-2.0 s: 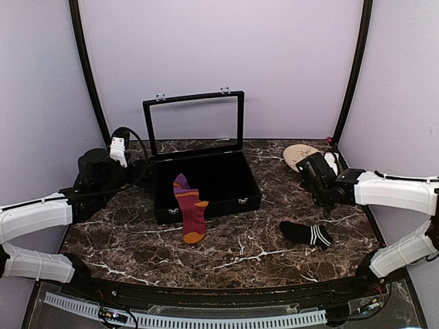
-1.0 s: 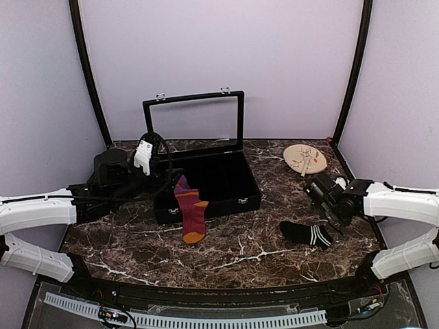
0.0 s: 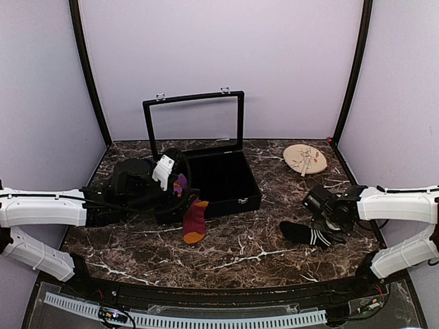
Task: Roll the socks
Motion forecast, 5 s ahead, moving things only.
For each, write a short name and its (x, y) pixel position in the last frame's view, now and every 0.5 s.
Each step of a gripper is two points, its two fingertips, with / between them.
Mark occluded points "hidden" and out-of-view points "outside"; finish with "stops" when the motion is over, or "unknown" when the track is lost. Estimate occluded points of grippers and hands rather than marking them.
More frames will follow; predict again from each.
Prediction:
robot's left gripper: (177, 178)/(199, 192) (163, 192)/(177, 195) (156, 194)/(166, 193) (158, 197)/(164, 196) (161, 194)/(161, 194) (163, 191)/(164, 191) (158, 188)/(170, 186) (147, 184)/(167, 181) (152, 195)/(162, 195) (154, 190)/(156, 189) (157, 186)/(159, 186)

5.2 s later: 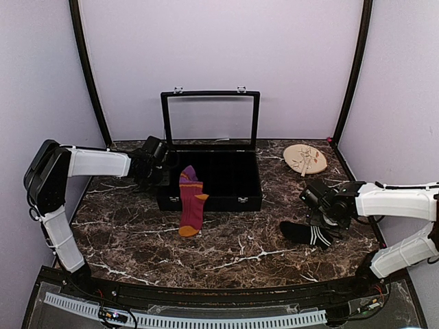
black case with glass lid: (211, 169) (215, 159) (217, 150) stops
red, orange and purple sock: (191, 202) (199, 191) (204, 181) (204, 178) stops
black sock with white stripes: (306, 234) (306, 234) (306, 234) (305, 234) (304, 234) (297, 234) (275, 233) (241, 232) (232, 232) stops
robot's left gripper: (162, 181)/(164, 181) (169, 173)/(171, 172) (173, 165)/(175, 164) (174, 161)/(176, 161) (168, 162)/(181, 158) (160, 159)/(175, 156) (184, 184)/(200, 185) (191, 204)/(207, 206) (191, 221)/(206, 223) (195, 232)/(210, 235) (197, 238)/(209, 240)
robot's right gripper: (313, 216)/(338, 224) (312, 217)/(338, 224) (313, 223)/(339, 230) (311, 230)/(337, 236) (310, 230)/(333, 236) (305, 230)/(326, 235) (284, 228)/(306, 231) (244, 219)/(266, 222) (230, 215)/(253, 218) stops

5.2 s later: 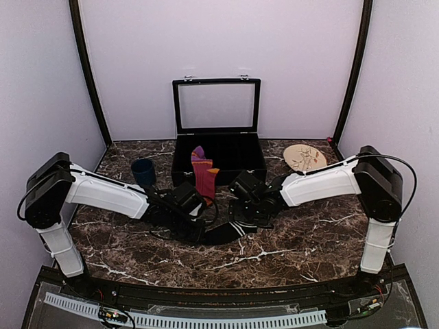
black sock with white stripes: (228, 232) (228, 228) (227, 219) (237, 214) (237, 214) (238, 214) (240, 214) (246, 215) (248, 216) (244, 218) (236, 224)
robot's left gripper: (202, 240)/(206, 241) (203, 228)/(204, 228) (209, 209)/(209, 209) (227, 197)/(230, 203) (219, 182)/(228, 193) (194, 194)/(203, 198) (190, 205)/(199, 207) (192, 209)/(201, 211) stops
robot's right gripper: (230, 215)/(252, 218) (240, 216)/(262, 218) (254, 223)/(277, 222) (257, 226)/(281, 223) (254, 224)/(277, 218) (243, 217)/(261, 211) (245, 216)/(262, 211) (255, 217)/(273, 212) (262, 218)/(282, 213) (260, 227)/(280, 223) (239, 238)/(261, 234)

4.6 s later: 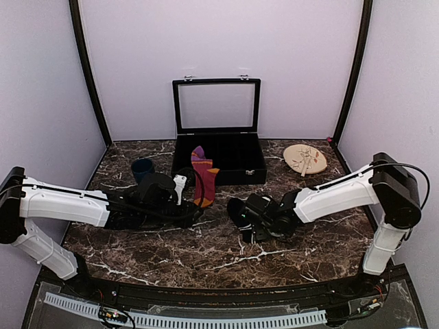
black sock with white stripes: (243, 219) (235, 225) stops
robot's left gripper: (193, 209)/(203, 212) (192, 209)/(202, 212) (183, 206)/(200, 212) (173, 201)/(193, 206) (167, 202)/(192, 207) (166, 202)/(190, 206) (165, 201)/(189, 205) (165, 201)/(189, 206) (165, 202)/(189, 206) (163, 206)/(187, 211) (163, 207)/(187, 212)
robot's right gripper: (257, 229)/(277, 225) (236, 238)/(258, 234) (226, 234)/(250, 221) (223, 262)/(237, 240) (228, 257)/(239, 236) (232, 254)/(239, 238) (232, 252)/(237, 238) (232, 249)/(234, 243) (232, 247)/(232, 247) (231, 248)/(231, 248) (228, 246)/(228, 246)

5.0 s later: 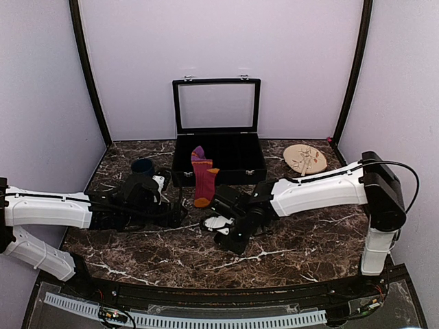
robot's left gripper: (163, 207)/(187, 212) (167, 209)/(190, 213) (173, 212)/(194, 217) (186, 217)/(205, 224) (200, 220)/(218, 229) (208, 222)/(227, 232) (208, 221)/(227, 231) (210, 221)/(223, 227) (213, 221)/(223, 227) (215, 224)/(223, 227) (215, 224)/(223, 228)
robot's right gripper: (227, 245)/(227, 245) (229, 238)/(229, 238) (233, 230)/(233, 230) (233, 227)/(233, 227) (230, 227)/(230, 227) (229, 226)/(229, 226) (231, 227)/(231, 227) (231, 228)/(231, 228) stops

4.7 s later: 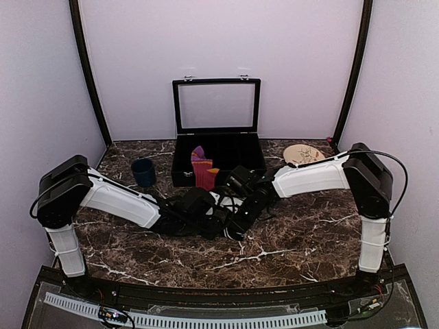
robot's left gripper: (215, 224)/(223, 228) (215, 224)/(223, 228) (214, 226)/(221, 229) (215, 227)/(222, 230) (215, 227)/(222, 230) (217, 227)/(223, 229) (218, 227)/(224, 229) (220, 227)/(226, 229) (220, 226)/(231, 231) stops
robot's right gripper: (231, 230)/(233, 229) (231, 230)/(234, 228) (232, 229)/(235, 227) (233, 227)/(237, 225) (234, 226)/(239, 222) (234, 225)/(241, 220) (236, 225)/(244, 220) (238, 225)/(245, 221) (238, 225)/(245, 221) (237, 225)/(247, 220) (237, 224)/(248, 218)

